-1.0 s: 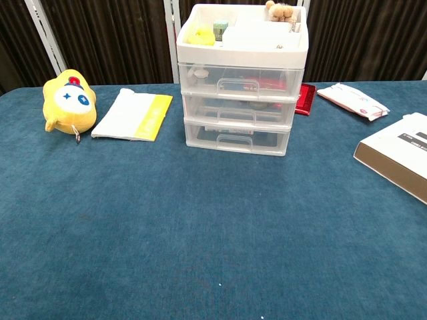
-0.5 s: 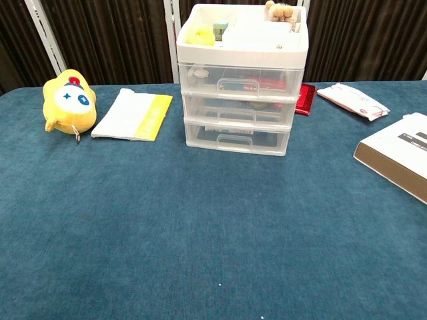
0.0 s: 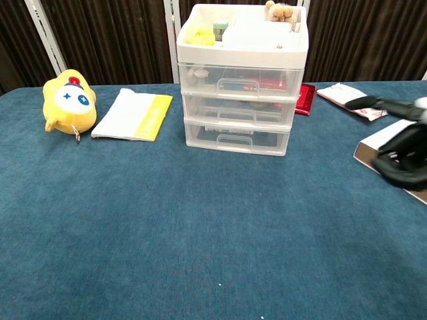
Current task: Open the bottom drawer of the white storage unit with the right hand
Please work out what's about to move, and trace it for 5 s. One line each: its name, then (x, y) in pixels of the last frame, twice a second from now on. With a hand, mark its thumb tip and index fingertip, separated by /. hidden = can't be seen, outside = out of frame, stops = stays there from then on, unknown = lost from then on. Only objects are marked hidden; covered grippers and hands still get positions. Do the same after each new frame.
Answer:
clear plastic bottom drawer: (238, 129) (238, 129) (238, 129) (238, 129) (238, 129) (238, 129) (238, 129) (238, 128) (236, 125) (233, 132) (232, 137)
right robot hand: (346, 105)/(375, 162) (223, 157)/(244, 165) (207, 152)/(204, 170) (217, 144)/(196, 151) (229, 137)/(213, 137) (237, 141)/(223, 140) (233, 143)/(222, 139) (234, 138)/(228, 133) (232, 137)/(228, 131) (215, 147)/(226, 144) (217, 151)/(222, 153)

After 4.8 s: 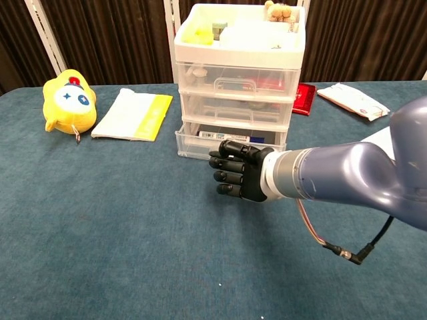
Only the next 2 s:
clear plastic bottom drawer: (232, 137) (232, 137) (231, 138) (230, 142) (224, 154)
white marker with blue cap: (231, 137) (231, 137) (230, 138) (228, 144) (221, 166)
right robot hand: (210, 153)/(223, 152) (227, 148)/(222, 153) (239, 150)/(246, 156) (248, 154)/(266, 160) (248, 163)/(266, 169)

